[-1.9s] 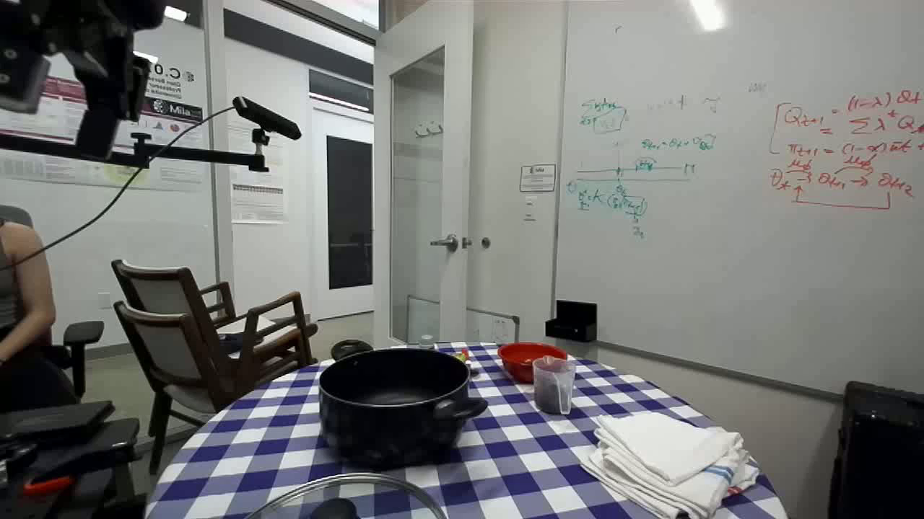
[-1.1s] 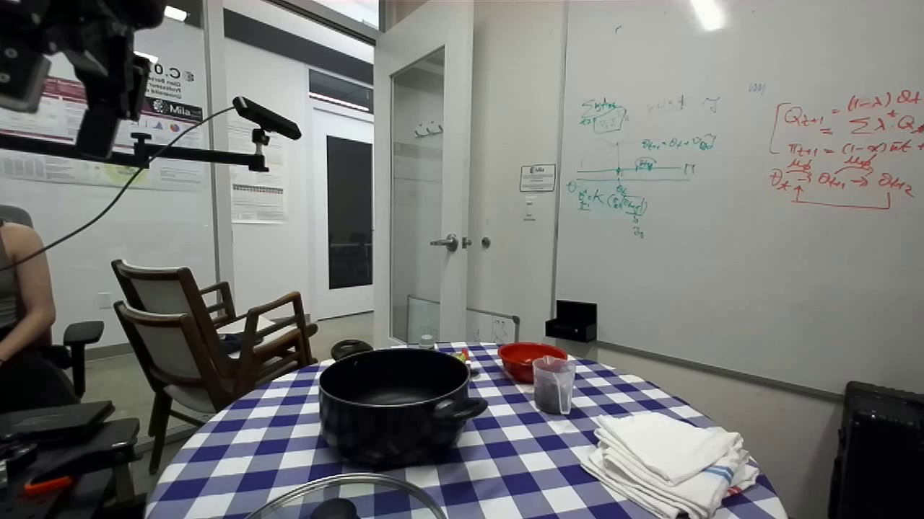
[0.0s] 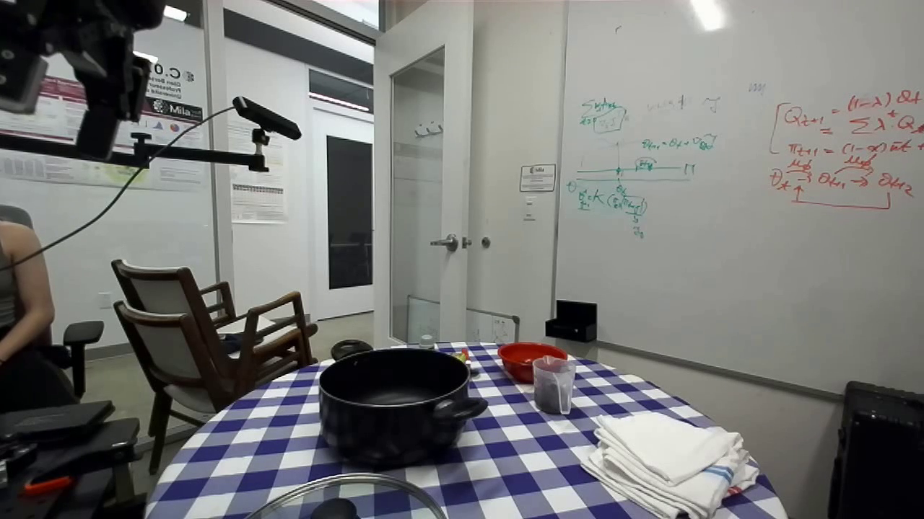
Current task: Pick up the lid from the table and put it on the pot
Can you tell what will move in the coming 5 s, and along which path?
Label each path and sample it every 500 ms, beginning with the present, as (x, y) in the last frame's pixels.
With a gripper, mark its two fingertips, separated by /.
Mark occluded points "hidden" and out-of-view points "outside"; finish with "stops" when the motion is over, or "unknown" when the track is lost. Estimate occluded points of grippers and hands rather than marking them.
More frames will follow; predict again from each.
gripper: (1, 105)/(87, 155) (11, 195)/(115, 219) (137, 361)/(218, 339) (246, 446)/(292, 401) (284, 487)/(315, 433) outside/(318, 477) outside/(338, 491) outside/(352, 496) outside/(353, 508) stops

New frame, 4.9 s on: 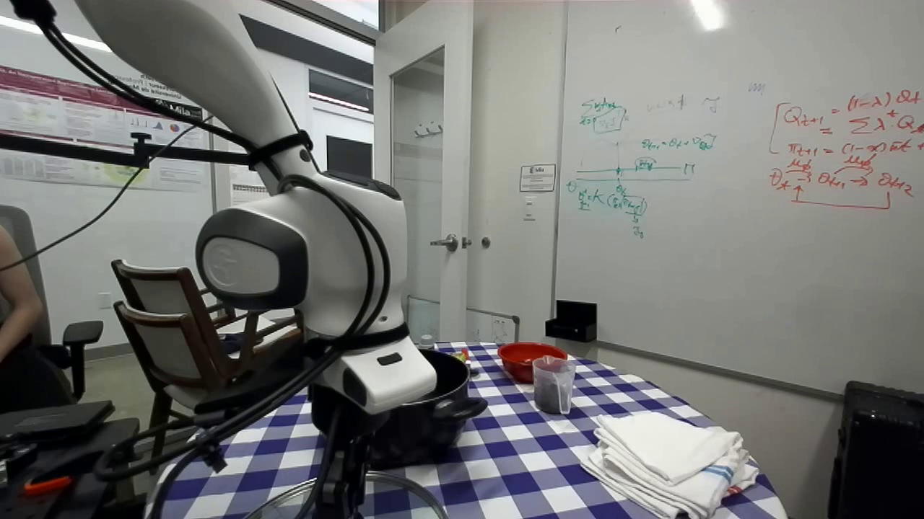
glass lid with black knob: (345, 516) (338, 515) (327, 506) (335, 450) (406, 334) (427, 307) (423, 318) (418, 327) (403, 344) (395, 352) (389, 357)
gripper: outside/(353, 508) outside/(347, 509) (339, 514)/(347, 481) (352, 429)/(356, 408) (438, 294)/(425, 293) (456, 269)/(438, 270) (437, 299)/(419, 296) (436, 307)/(417, 303) (421, 324)/(403, 318) (410, 340)/(393, 331) (403, 345)/(387, 335)

